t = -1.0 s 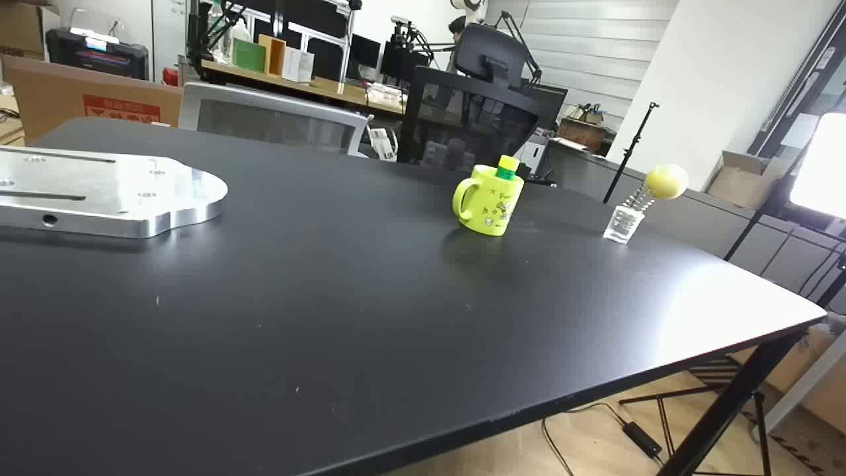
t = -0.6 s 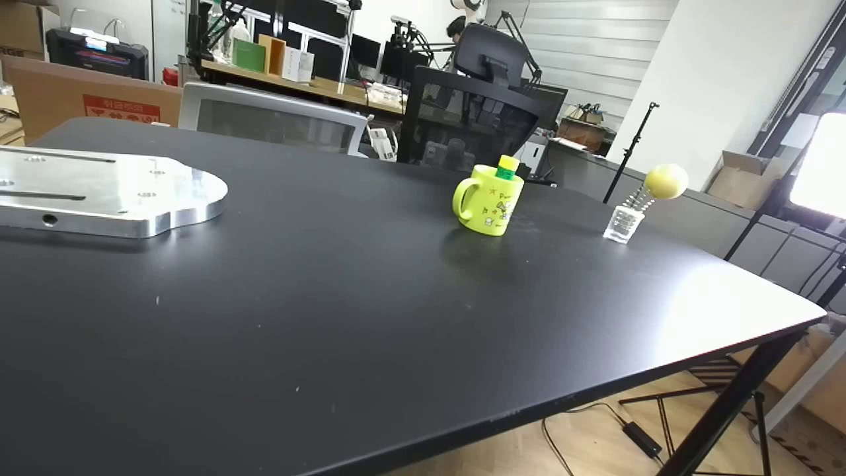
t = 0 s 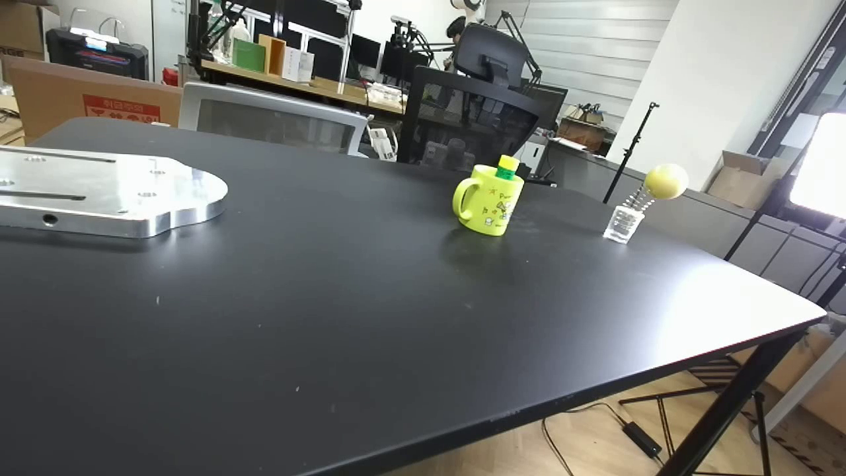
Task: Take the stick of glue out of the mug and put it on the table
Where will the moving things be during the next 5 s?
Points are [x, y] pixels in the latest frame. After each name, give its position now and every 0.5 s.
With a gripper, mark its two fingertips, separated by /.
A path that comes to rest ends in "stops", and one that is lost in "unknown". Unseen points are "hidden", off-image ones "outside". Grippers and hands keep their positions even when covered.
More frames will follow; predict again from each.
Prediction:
green and yellow glue stick: [498, 192] [498, 192] [498, 192] [498, 192] [498, 192] [515, 187] [506, 194] [511, 197] [509, 196] [510, 197] [521, 156]
gripper: outside [751, 103]/[731, 69] [613, 129]/[584, 117] [542, 150]/[507, 145] [508, 164]/[483, 161] [524, 163]/[510, 162] [527, 139]/[523, 138] [539, 127]/[524, 125] [545, 164]/[509, 160] [529, 179]/[502, 176] [519, 168]/[504, 165]

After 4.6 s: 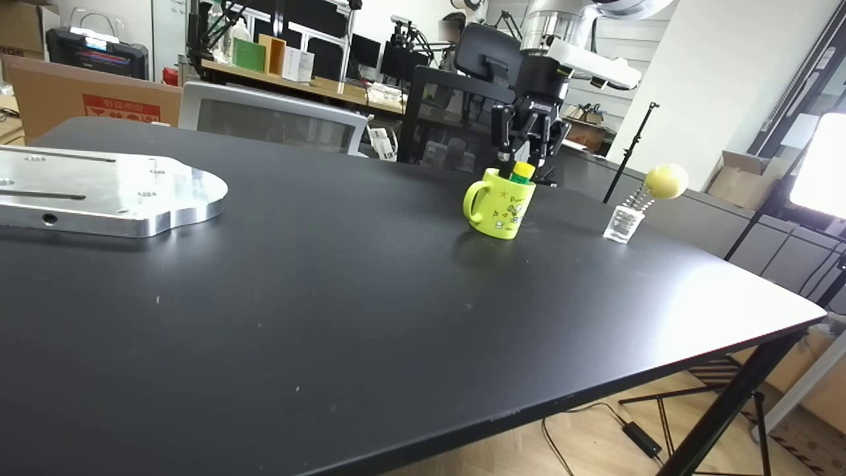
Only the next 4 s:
green and yellow glue stick: [510, 197] [523, 146] [574, 105] [659, 113] [702, 185] [727, 235] [715, 244] [704, 252] [697, 257]
gripper: [526, 180]/[503, 177] [521, 155]/[506, 152] [579, 69]/[564, 61] [710, 101]/[694, 95] [767, 190]/[749, 186] [736, 230]/[718, 226] [720, 245]/[701, 240] [716, 243]/[693, 236] [745, 195]/[700, 180]

